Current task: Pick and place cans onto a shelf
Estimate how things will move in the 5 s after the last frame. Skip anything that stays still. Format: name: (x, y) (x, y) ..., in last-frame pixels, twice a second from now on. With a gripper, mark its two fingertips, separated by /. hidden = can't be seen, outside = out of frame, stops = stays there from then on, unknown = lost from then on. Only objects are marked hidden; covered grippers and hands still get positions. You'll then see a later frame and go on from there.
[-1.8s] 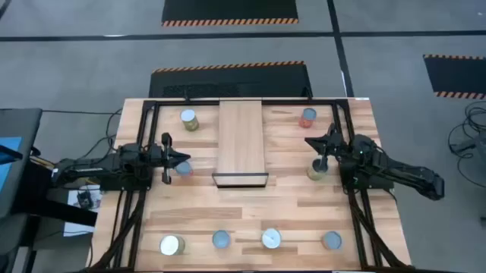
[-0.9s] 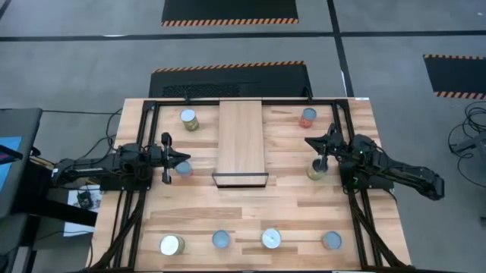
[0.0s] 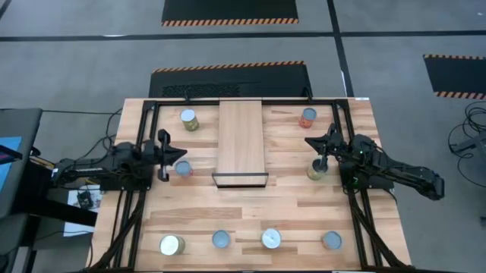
green can with silver lid: (190, 120) (190, 120) (190, 120) (190, 120) hidden hidden hidden hidden (191, 112) (207, 110) (223, 109)
robot's left gripper: (187, 152)/(187, 152) (175, 147)/(175, 147) (189, 124)/(189, 124) (191, 116)/(191, 116) (189, 116)/(192, 120) (191, 117)/(193, 122) (191, 117)/(193, 120) (192, 118)/(192, 118) (193, 110)/(193, 110) (218, 108)/(218, 108) (239, 109)/(239, 109)

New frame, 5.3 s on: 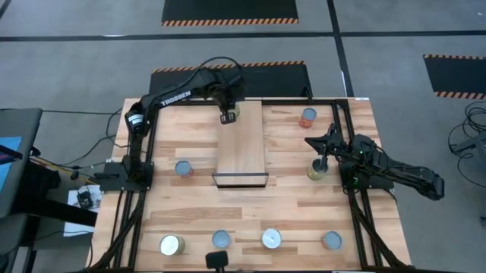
robot's left gripper: (230, 106)/(230, 106) (227, 103)/(227, 103) (226, 105)/(226, 105) (226, 105)/(226, 105) (227, 105)/(227, 106) (231, 108)/(231, 108) (206, 126)/(206, 126) (204, 130)/(204, 130) (205, 124)/(205, 124) stops
robot's right gripper: (304, 140)/(304, 139) (304, 140)/(304, 139) (304, 140)/(304, 139) (304, 140)/(304, 139) (304, 140)/(304, 139) (304, 140)/(304, 139) (304, 140)/(304, 139) (305, 139)/(305, 138) (312, 131)/(312, 129) (309, 133)/(309, 132) (288, 159)/(288, 159)

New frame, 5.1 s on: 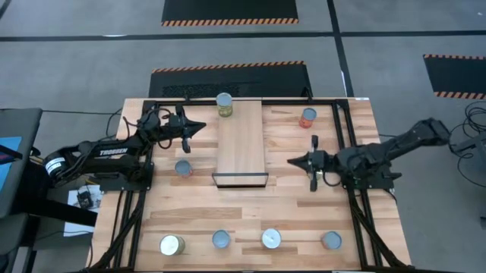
robot's right gripper: (288, 164)/(288, 163) (311, 166)/(314, 163) (314, 174)/(319, 168) (317, 170)/(320, 165) (316, 166)/(317, 164) (303, 154)/(303, 154) (268, 129)/(268, 129) (237, 128)/(237, 128) (229, 128)/(229, 128) (228, 127)/(227, 125) (228, 122)/(227, 120)

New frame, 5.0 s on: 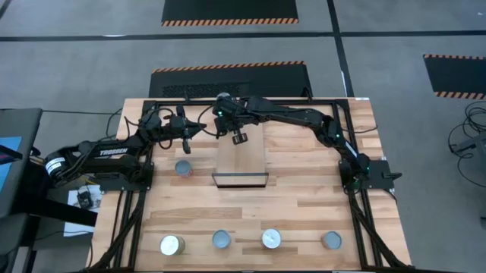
robot's left gripper: (207, 125)/(207, 125) (207, 128)/(207, 128) (208, 127)/(208, 127) (207, 127)/(207, 127) (211, 124)/(211, 124) (218, 121)/(218, 121) (210, 109)/(210, 109) (216, 104)/(216, 104) (219, 105)/(219, 105) (215, 99)/(215, 99) (210, 114)/(210, 114)
robot's right gripper: (228, 122)/(227, 120) (236, 129)/(236, 128) (231, 125)/(231, 125) (232, 127)/(232, 127) (247, 133)/(247, 133) (255, 137)/(255, 137) (254, 138)/(254, 138) (252, 136)/(252, 136) (252, 136)/(252, 136) (252, 136)/(252, 135) (251, 140)/(251, 140)

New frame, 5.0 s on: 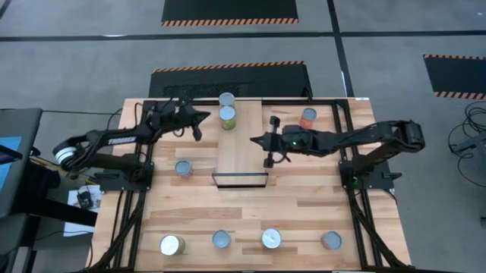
robot's right gripper: (251, 140)/(251, 140) (275, 151)/(275, 151) (299, 194)/(299, 193) (321, 233)/(325, 229) (321, 247)/(328, 243) (324, 248)/(328, 245) (327, 247)/(335, 242) (326, 247)/(332, 244) (323, 234)/(324, 233) (310, 182)/(310, 182) (269, 127)/(269, 127)

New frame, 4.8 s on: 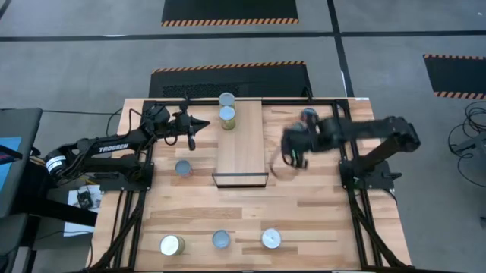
red can with grey lid: hidden (248, 128) hidden hidden hidden hidden hidden hidden (228, 136) stops
robot's left gripper: (210, 123)/(210, 123) (210, 124)/(210, 124) (210, 124)/(210, 124) (210, 124)/(210, 125) (210, 125)/(210, 125) (210, 125)/(210, 125) (210, 125)/(210, 125) (210, 125)/(210, 125) (210, 128)/(210, 128) (213, 135)/(213, 135) (217, 147)/(217, 147)
robot's right gripper: (293, 138)/(293, 138) (252, 133)/(252, 133) (235, 140)/(235, 140) (232, 141)/(232, 141) (232, 140)/(231, 139) (231, 138)/(229, 136) (228, 138)/(227, 135) (229, 138)/(227, 133) (243, 133)/(243, 133) (260, 131)/(260, 131) (263, 133)/(263, 133)

